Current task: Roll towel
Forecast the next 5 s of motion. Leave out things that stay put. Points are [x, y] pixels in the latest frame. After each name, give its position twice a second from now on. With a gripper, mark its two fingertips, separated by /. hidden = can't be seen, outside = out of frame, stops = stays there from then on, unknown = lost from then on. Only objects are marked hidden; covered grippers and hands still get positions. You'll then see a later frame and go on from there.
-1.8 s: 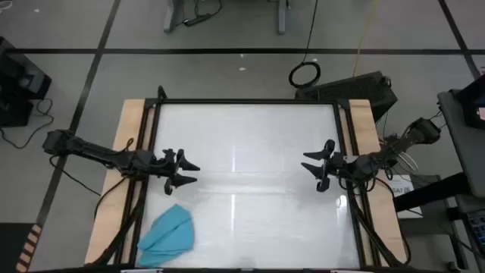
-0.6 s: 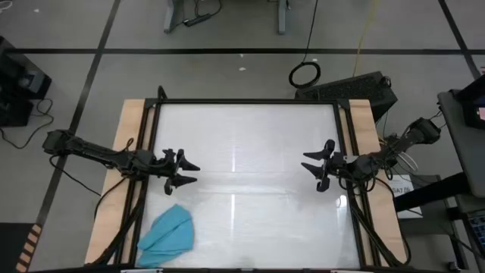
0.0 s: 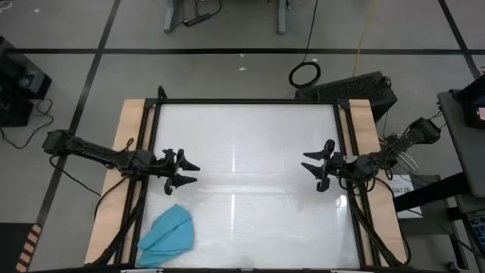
robot's right gripper: [301, 163]/[303, 154] [301, 163]/[303, 154] [301, 163]/[303, 154] [301, 163]/[303, 154] [301, 163]/[303, 154] [301, 163]/[303, 154] [301, 163]/[303, 154] [302, 162]/[303, 154] [304, 159]/[305, 151] [298, 163]/[298, 153] [249, 191]/[249, 180]

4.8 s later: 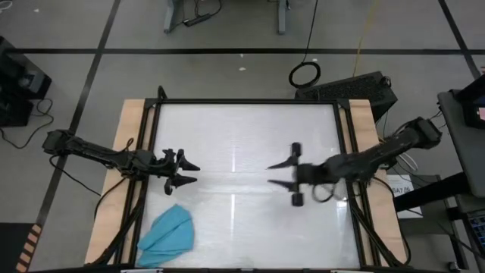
blue towel: [168, 236] [168, 236] [168, 236] [168, 236] [168, 236] [168, 236] [168, 236] [168, 236] [170, 235] [179, 227] [208, 211]
robot's right gripper: [267, 180]/[267, 169] [233, 210]/[230, 194] [212, 216]/[209, 200] [199, 222]/[196, 208] [195, 223]/[192, 212] [189, 225]/[186, 214] [189, 219]/[187, 209] [189, 219]/[188, 214] [190, 216]/[190, 216] [202, 202]/[202, 202] [228, 192]/[228, 192]

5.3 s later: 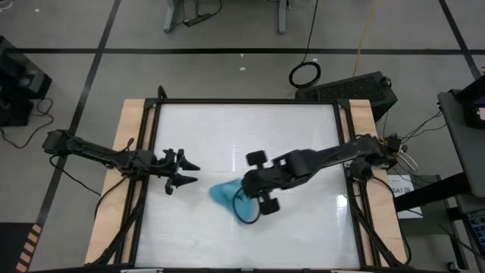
blue towel: [235, 198] [266, 190] [264, 179] [261, 168] [261, 165] [261, 166] [261, 169] [259, 177] [256, 189] [251, 185] [249, 182]
robot's left gripper: [201, 170]/[198, 180] [199, 163]/[196, 174] [212, 162]/[211, 175] [241, 166]/[243, 178] [243, 162]/[245, 170] [249, 156]/[251, 159] [244, 167]/[244, 167] [226, 174]/[226, 174] [213, 183]/[213, 183] [224, 148]/[224, 148] [225, 153]/[225, 153]
robot's right gripper: [250, 185]/[250, 185] [271, 174]/[271, 174] [268, 151]/[268, 151] [268, 142]/[268, 142] [266, 142]/[266, 142] [266, 142]/[266, 142] [279, 146]/[279, 146] [288, 167]/[288, 167] [295, 180]/[295, 180] [287, 151]/[287, 151] [284, 149]/[284, 149]

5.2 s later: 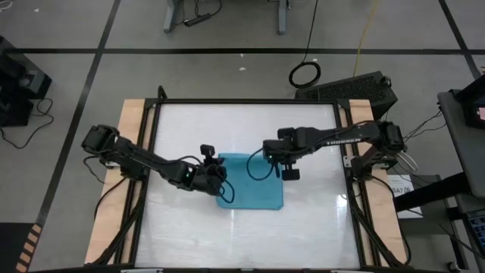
blue towel: [249, 182] [249, 185] [249, 187] [250, 188] [250, 189] [250, 190] [252, 190] [253, 189] [254, 200] [257, 208] [262, 189]
robot's left gripper: [224, 159]/[224, 159] [223, 183]/[223, 183] [219, 201]/[219, 201] [220, 204]/[220, 205] [227, 211]/[225, 219] [232, 206]/[231, 211] [232, 210]/[232, 210] [228, 193]/[228, 193] [217, 198]/[217, 198] [217, 164]/[217, 164] [232, 144]/[233, 151]
robot's right gripper: [283, 158]/[283, 158] [277, 188]/[277, 188] [281, 203]/[281, 203] [282, 209]/[280, 205] [289, 208]/[286, 199] [286, 210]/[283, 203] [289, 206]/[288, 204] [288, 199]/[288, 199] [291, 215]/[291, 215] [297, 164]/[297, 164] [300, 152]/[300, 145]

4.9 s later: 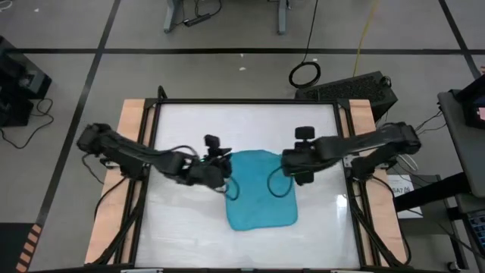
blue towel: [261, 190] [262, 187] [262, 186] [259, 184] [252, 184] [252, 184] [251, 185] [247, 190] [247, 190] [246, 188] [253, 186]
robot's left gripper: [232, 147]/[232, 152] [241, 169]/[240, 179] [242, 190]/[241, 197] [239, 179]/[236, 185] [232, 164]/[229, 169] [232, 196]/[229, 203] [221, 197]/[218, 203] [210, 191]/[206, 196] [221, 181]/[217, 186] [216, 170]/[214, 175] [218, 168]/[216, 174]
robot's right gripper: [296, 154]/[296, 150] [297, 170]/[297, 158] [284, 187]/[283, 177] [281, 204]/[280, 196] [275, 216]/[273, 208] [273, 188]/[272, 180] [282, 191]/[282, 184] [285, 202]/[285, 194] [282, 169]/[283, 161] [288, 165]/[289, 158] [295, 162]/[296, 154]

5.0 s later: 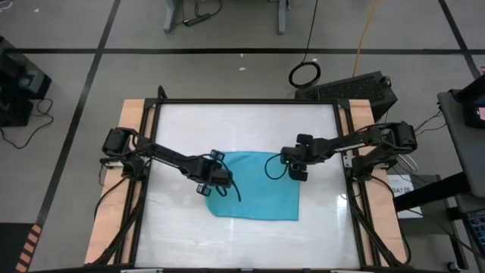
robot's left gripper: [218, 168]/[216, 174] [218, 182]/[215, 188] [213, 207]/[210, 213] [215, 206]/[211, 212] [216, 207]/[212, 212] [214, 208]/[214, 209] [216, 209]/[216, 209] [215, 208]/[215, 208] [214, 206]/[214, 206] [216, 201]/[216, 201] [212, 196]/[212, 196]
robot's right gripper: [295, 162]/[296, 154] [289, 182]/[288, 174] [294, 215]/[291, 207] [298, 219]/[294, 212] [299, 222]/[295, 215] [301, 227]/[297, 219] [301, 231]/[297, 223] [299, 222]/[298, 219] [300, 215]/[300, 215] [300, 216]/[300, 216] [303, 210]/[303, 210]

